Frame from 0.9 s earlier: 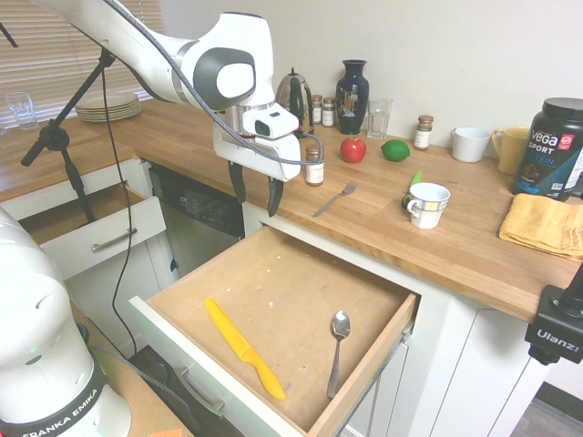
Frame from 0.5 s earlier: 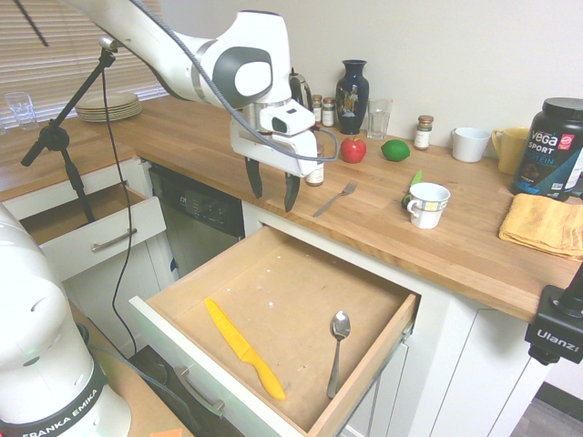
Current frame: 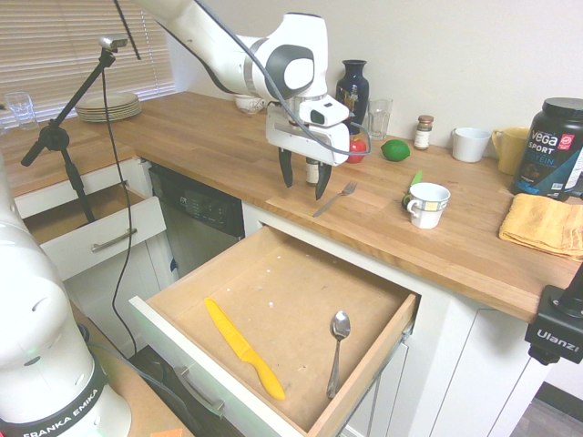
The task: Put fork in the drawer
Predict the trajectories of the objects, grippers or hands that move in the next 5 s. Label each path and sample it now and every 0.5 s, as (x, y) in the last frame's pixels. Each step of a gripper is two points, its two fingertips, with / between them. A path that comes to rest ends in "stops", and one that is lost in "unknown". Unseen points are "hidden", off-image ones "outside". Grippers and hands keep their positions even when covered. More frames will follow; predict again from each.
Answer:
silver fork: (336, 198) (336, 198) (336, 198) (336, 198) (336, 198) (336, 198) (335, 197) (334, 191) (332, 177) (307, 203) (281, 229)
gripper: (320, 196)/(294, 185) (342, 192)/(317, 182) (349, 199)/(325, 188) (350, 201)/(326, 190) (349, 201)/(333, 194) (344, 198)/(339, 195) (341, 195)/(340, 194) (341, 188)/(341, 188) (339, 173)/(339, 173) (316, 183)/(316, 183) (280, 231)/(280, 231)

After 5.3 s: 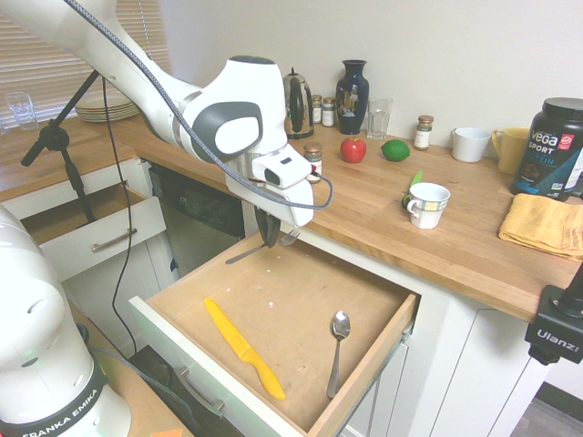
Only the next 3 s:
silver fork: (265, 245) (270, 276) (276, 290) (280, 292) (277, 295) (276, 299) (275, 300)
gripper: (272, 244)/(272, 244) (276, 279)/(276, 279) (282, 287)/(282, 287) (285, 288)/(285, 288) (284, 293)/(284, 293) (283, 293)/(283, 293) (289, 296)/(281, 289)

